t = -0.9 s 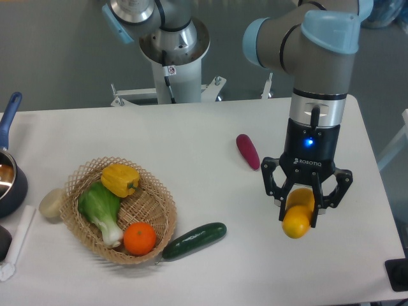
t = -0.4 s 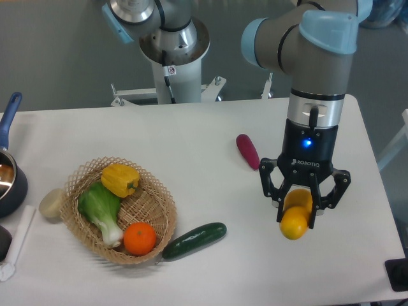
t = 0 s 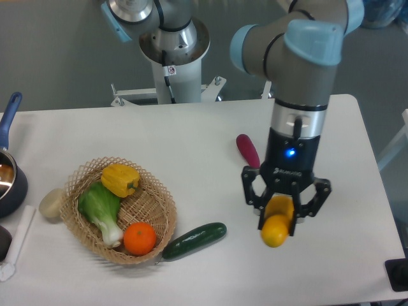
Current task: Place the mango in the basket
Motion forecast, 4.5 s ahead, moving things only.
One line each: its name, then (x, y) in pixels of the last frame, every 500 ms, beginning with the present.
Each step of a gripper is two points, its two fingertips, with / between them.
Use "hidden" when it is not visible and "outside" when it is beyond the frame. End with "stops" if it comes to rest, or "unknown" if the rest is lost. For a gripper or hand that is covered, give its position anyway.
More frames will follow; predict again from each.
yellow mango: (277, 221) (217, 247) (149, 258) (120, 235) (116, 215) (117, 204) (122, 204) (132, 207) (136, 207) (136, 207)
gripper: (286, 230)/(276, 229) (228, 257)/(218, 255) (161, 268)/(153, 265) (131, 246)/(124, 242) (129, 227)/(121, 222) (130, 213)/(122, 208) (135, 215)/(127, 210) (143, 222)/(123, 210) (166, 218)/(133, 202) (251, 209)/(207, 206)

